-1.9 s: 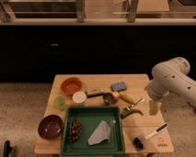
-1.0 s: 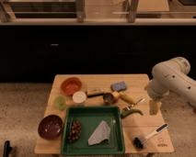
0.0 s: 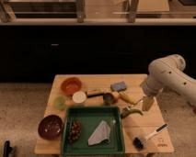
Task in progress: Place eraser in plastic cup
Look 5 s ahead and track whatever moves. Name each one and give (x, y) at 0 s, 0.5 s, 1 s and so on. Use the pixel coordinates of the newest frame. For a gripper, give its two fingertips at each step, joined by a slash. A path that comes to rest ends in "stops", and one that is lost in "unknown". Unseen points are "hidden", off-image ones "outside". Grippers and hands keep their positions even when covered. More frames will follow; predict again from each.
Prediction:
robot's right gripper: (144, 108)/(141, 86) (141, 105)/(139, 84) (134, 100)/(135, 80) (126, 97)/(128, 77) (119, 94)/(123, 75) (113, 92)/(117, 73) (108, 91)/(111, 73) (104, 91)/(107, 73) (98, 91)/(102, 74) (97, 91)/(100, 75) (96, 92)/(99, 76)

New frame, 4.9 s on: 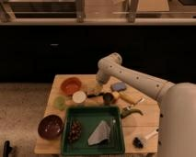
robot's right gripper: (95, 92)/(99, 76) (94, 92)/(98, 76) (95, 91)/(98, 79) (96, 88)/(98, 81) (97, 86)/(97, 82) (96, 92)/(97, 79) (95, 94)/(94, 79) (94, 96)/(92, 81) (93, 98)/(92, 83) (93, 96)/(92, 85) (93, 90)/(93, 88)

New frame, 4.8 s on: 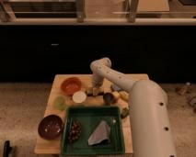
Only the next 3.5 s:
wooden eraser with black felt: (95, 92) (96, 90) (98, 88) (100, 84) (99, 83) (98, 82) (98, 82) (97, 81)
robot's right gripper: (93, 93)/(93, 87) (96, 87)/(95, 86) (96, 85)/(96, 84) (99, 81)/(98, 80) (99, 80)/(98, 79) (98, 80)/(98, 79) (96, 80)/(96, 78) (94, 79)/(93, 78)

